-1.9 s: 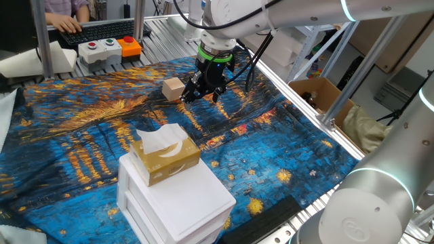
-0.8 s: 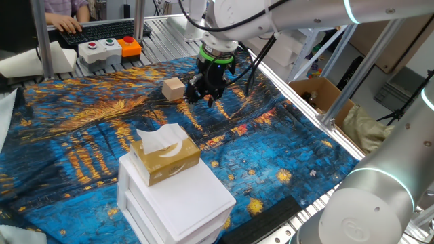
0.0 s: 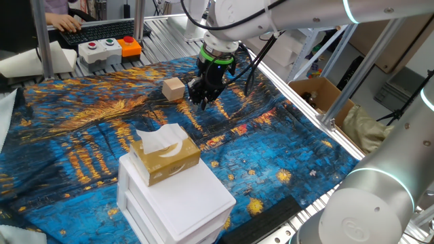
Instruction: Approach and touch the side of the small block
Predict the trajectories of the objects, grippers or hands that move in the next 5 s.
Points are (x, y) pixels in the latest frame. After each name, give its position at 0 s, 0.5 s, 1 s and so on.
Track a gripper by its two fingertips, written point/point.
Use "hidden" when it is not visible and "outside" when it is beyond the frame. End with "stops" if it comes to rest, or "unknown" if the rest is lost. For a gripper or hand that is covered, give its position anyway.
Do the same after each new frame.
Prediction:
gripper: (196, 110)/(201, 109) (195, 110)/(201, 110) (198, 110)/(198, 110) (198, 110)/(198, 110) (198, 108)/(198, 108) (196, 105)/(196, 105) (191, 96)/(191, 96) (188, 90)/(188, 90) (187, 85)/(187, 85) (185, 91)/(185, 91) (187, 95)/(187, 95)

